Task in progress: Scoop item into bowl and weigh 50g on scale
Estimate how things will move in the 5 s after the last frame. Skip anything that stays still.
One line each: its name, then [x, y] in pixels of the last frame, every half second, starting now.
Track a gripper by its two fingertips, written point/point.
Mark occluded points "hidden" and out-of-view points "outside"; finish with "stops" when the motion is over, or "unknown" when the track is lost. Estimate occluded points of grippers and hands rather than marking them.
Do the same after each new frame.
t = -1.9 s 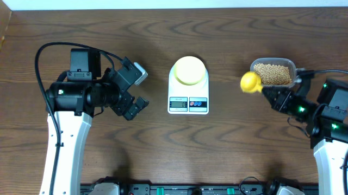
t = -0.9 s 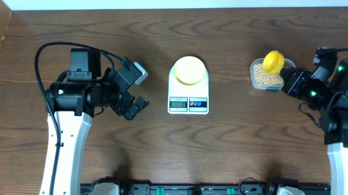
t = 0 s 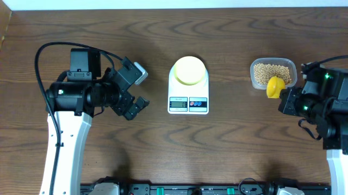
yellow plastic scoop: [276, 88] [274, 87] [270, 82] [273, 84] [281, 75] [279, 71] [275, 72] [275, 74] stops
robot's right gripper: [282, 92]/[282, 92] [279, 88]/[279, 88] [275, 83]/[275, 83] [278, 84]/[278, 84] [284, 78]/[284, 78] [284, 73]/[284, 73] [270, 79]/[270, 79] [274, 79]/[274, 79] [277, 79]/[277, 79] stops

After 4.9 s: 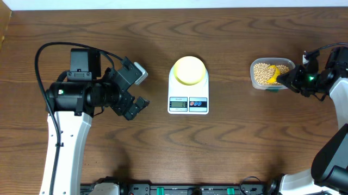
yellow plastic scoop: [273, 74] [273, 75] [282, 75] [288, 75] [285, 71] [283, 68] [260, 66] [237, 64] [216, 65] [204, 65] [202, 64]
robot's right gripper: [278, 78]/[278, 78] [279, 79]/[279, 79] [292, 80]/[292, 80] [299, 82]/[299, 82] [297, 80]/[297, 80] [294, 78]/[294, 78] [273, 74]/[273, 74] [251, 71]/[251, 71] [225, 67]/[225, 67] [215, 70]/[215, 70] [215, 69]/[215, 69]

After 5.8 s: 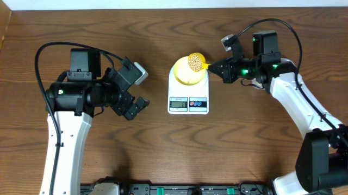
robot's right gripper: [209, 67]/[209, 67] [209, 66]/[209, 66] [209, 66]/[209, 66] [209, 66]/[209, 66] [208, 66]/[208, 66] [206, 67]/[206, 67] [208, 66]/[208, 66] [205, 66]/[205, 66] stops

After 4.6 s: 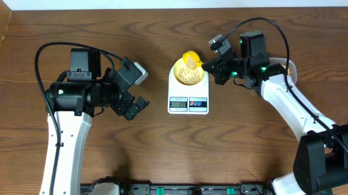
yellow plastic scoop: [193, 61] [194, 62] [194, 62] [193, 62] [192, 61] [200, 58] [233, 64] [266, 70] [275, 70] [273, 73] [276, 76]
robot's right gripper: [203, 66]/[203, 66] [204, 65]/[204, 65] [205, 66]/[205, 66] [204, 67]/[204, 67] [203, 67]/[203, 67] [202, 63]/[202, 63] [257, 39]/[257, 39] [288, 74]/[288, 74] [275, 78]/[275, 78] [271, 79]/[271, 79] [280, 80]/[280, 80]

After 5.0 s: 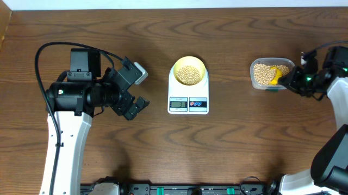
yellow plastic scoop: [276, 76] [280, 71] [276, 65] [245, 63] [211, 62] [198, 61] [199, 61] [199, 61] [197, 62] stops
robot's right gripper: [280, 80]/[280, 80] [292, 77]/[292, 77] [288, 72]/[288, 72] [252, 61]/[252, 61] [215, 64]/[215, 64] [209, 66]/[209, 66] [209, 66]/[209, 66] [209, 66]/[209, 66] [207, 67]/[207, 67] stops

